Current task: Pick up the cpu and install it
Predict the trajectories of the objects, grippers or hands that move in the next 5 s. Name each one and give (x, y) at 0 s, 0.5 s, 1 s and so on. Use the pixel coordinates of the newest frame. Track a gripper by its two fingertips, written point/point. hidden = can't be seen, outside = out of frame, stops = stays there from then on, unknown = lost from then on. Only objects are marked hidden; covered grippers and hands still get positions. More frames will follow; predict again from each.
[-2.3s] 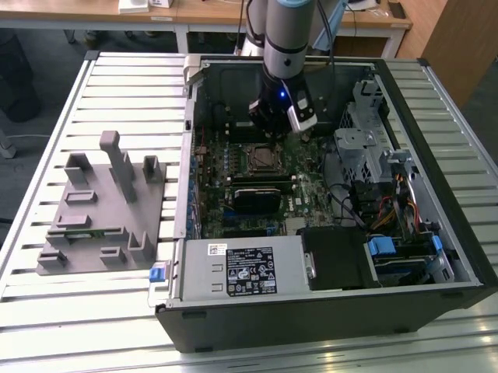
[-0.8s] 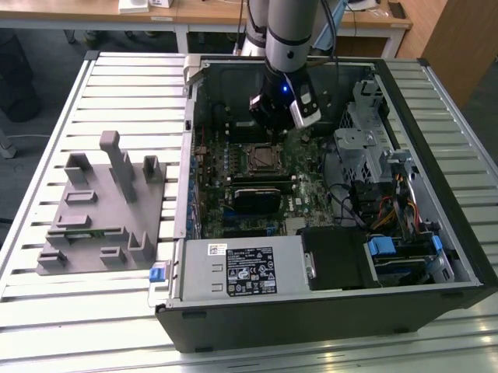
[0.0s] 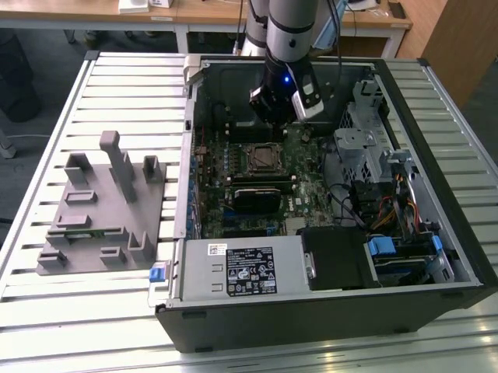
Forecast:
metal CPU socket lever: (281, 165) (281, 165) (281, 165) (281, 165) (281, 165) (280, 165) (280, 165) (278, 166) (273, 167) (270, 168) (268, 170)
robot gripper: (273, 139)/(277, 139) (273, 144)/(277, 144) (273, 148)/(277, 148) (273, 153)/(277, 153) (273, 157)/(277, 157) (272, 160)/(276, 160) (272, 162)/(275, 162) (271, 167)/(275, 167) (264, 168)/(268, 168) (261, 171)/(265, 171) (258, 173)/(262, 173)

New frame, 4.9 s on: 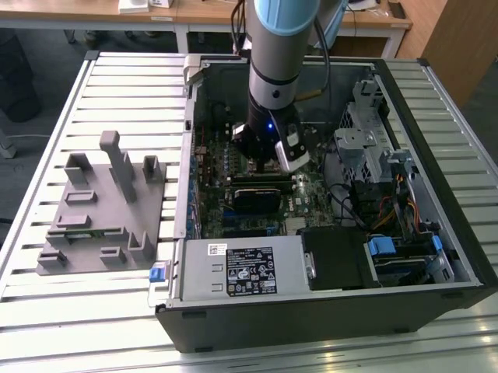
robot gripper: (258, 173)/(262, 173) (257, 173)/(261, 173) (255, 174)/(259, 174) (254, 174)/(258, 174) (252, 175)/(256, 175) (251, 175)/(255, 175) (250, 176)/(253, 176) stops

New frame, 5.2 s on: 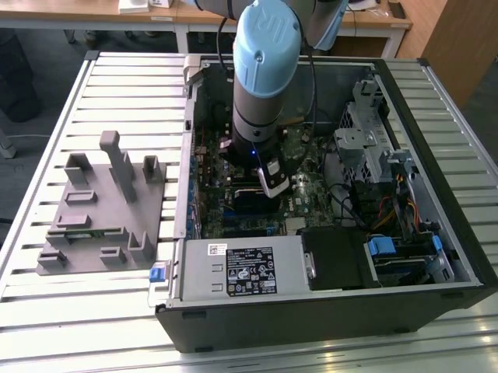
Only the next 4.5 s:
robot gripper: (246, 178)/(250, 178) (245, 177)/(249, 177) (245, 176)/(249, 176) (244, 176)/(248, 176) (244, 175)/(248, 175) (244, 174)/(248, 174) (244, 172)/(248, 172) (244, 168)/(248, 168) (244, 163)/(248, 163) (244, 158)/(247, 158)

